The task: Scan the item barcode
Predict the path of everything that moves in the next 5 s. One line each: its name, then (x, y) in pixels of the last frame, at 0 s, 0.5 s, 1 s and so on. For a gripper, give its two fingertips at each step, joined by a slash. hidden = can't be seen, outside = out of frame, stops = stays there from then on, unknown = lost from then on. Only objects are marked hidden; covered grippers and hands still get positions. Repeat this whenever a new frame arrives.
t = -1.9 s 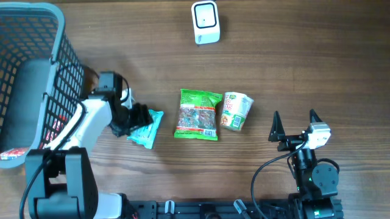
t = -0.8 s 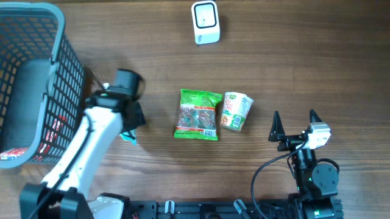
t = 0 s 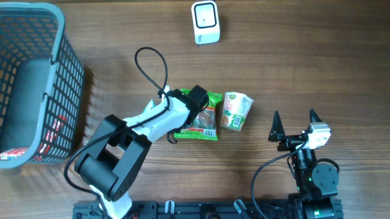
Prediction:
teal packet: (149, 119) (155, 123) (157, 125) (157, 126) (159, 126) (165, 124) (171, 123) (177, 123) stops
green snack bag: (198, 114) (198, 114) (198, 114) (198, 114) (198, 114) (200, 114) (204, 114) (209, 114) stops
instant noodle cup: (236, 111) (236, 111) (236, 111) (236, 111) (236, 111) (237, 112) (240, 112) (243, 113) stops
left gripper: (171, 109)/(177, 122) (172, 110)/(182, 118) (166, 115)/(177, 119) (156, 115)/(169, 117) (153, 117)/(166, 116) (136, 118)/(146, 118) (96, 93)/(101, 99) (56, 68)/(57, 80) (25, 106)/(30, 112) (14, 142)/(24, 142) (13, 140)/(25, 140)

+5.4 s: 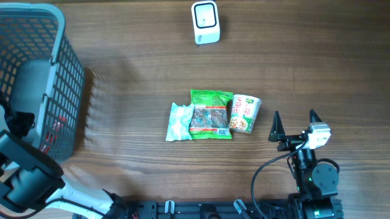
left gripper: (13, 135)/(26, 135) (13, 133)/(26, 134) (13, 129)/(25, 130) (4, 133)/(16, 132) (6, 139)/(18, 139) (10, 108)/(18, 114) (59, 67)/(65, 73) (144, 86)/(158, 84) (162, 91)/(175, 91) (164, 91)/(179, 92) (165, 90)/(181, 90)

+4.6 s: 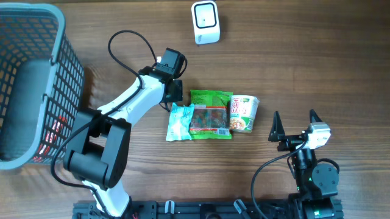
long red sachet: (51, 136) (51, 136) (51, 136) (51, 136) (51, 136) (51, 136) (49, 134) (31, 114) (10, 74) (79, 78) (160, 107)
left gripper: (165, 91)/(180, 92) (165, 90)/(182, 90) (112, 68)/(128, 68) (33, 54)/(46, 55) (5, 114)/(12, 118) (22, 119)/(27, 126) (36, 123)/(39, 131) (28, 110)/(31, 115) (12, 90)/(16, 95) outside (158, 100)/(156, 104)

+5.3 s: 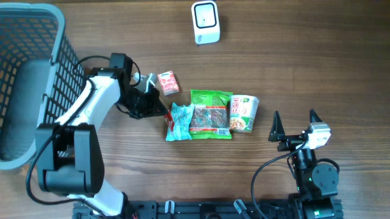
small red and white pack: (168, 83) (168, 83) (168, 83) (168, 83) (168, 83) (168, 83) (168, 83) (166, 84) (160, 86) stops
long red sachet: (169, 119) (179, 113) (187, 121) (184, 123) stops
left gripper: (168, 111)/(166, 114) (177, 105)/(175, 108) (186, 109)/(182, 114) (182, 103)/(179, 111) (177, 111)/(175, 123) (169, 87)/(168, 99) (162, 68)/(166, 79) (164, 75)/(167, 86) (161, 78)/(164, 89) (152, 75)/(156, 87) (134, 67)/(138, 80)

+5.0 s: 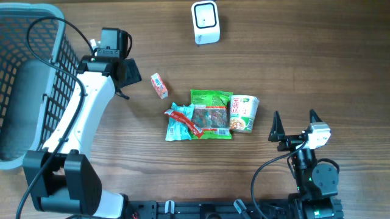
instant noodle cup: (243, 113) (243, 113) (243, 113) (243, 113) (243, 113) (243, 113) (243, 113) (243, 113) (240, 112) (235, 110) (234, 109)
right gripper: (277, 111)/(313, 109) (277, 111)/(313, 109) (277, 111)/(313, 109) (275, 113)/(310, 111) (275, 112)/(296, 105) (277, 110)/(280, 96) (264, 92)/(263, 82) (250, 100)/(249, 93) (240, 108)/(239, 102) (235, 108)/(233, 102) (231, 108)/(230, 102)

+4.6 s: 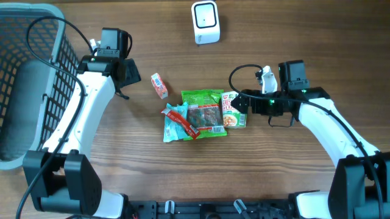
instant noodle cup: (234, 109) (234, 109) (252, 111) (260, 118) (259, 121) stops
right gripper: (233, 108)/(232, 102) (230, 108)/(229, 102) (246, 112)/(247, 103) (248, 120)/(250, 108) (265, 117)/(268, 107) (282, 115)/(284, 109) (268, 122)/(269, 117) (263, 121)/(264, 117) (263, 120)/(263, 115) (263, 119)/(263, 115) (268, 117)/(268, 113)

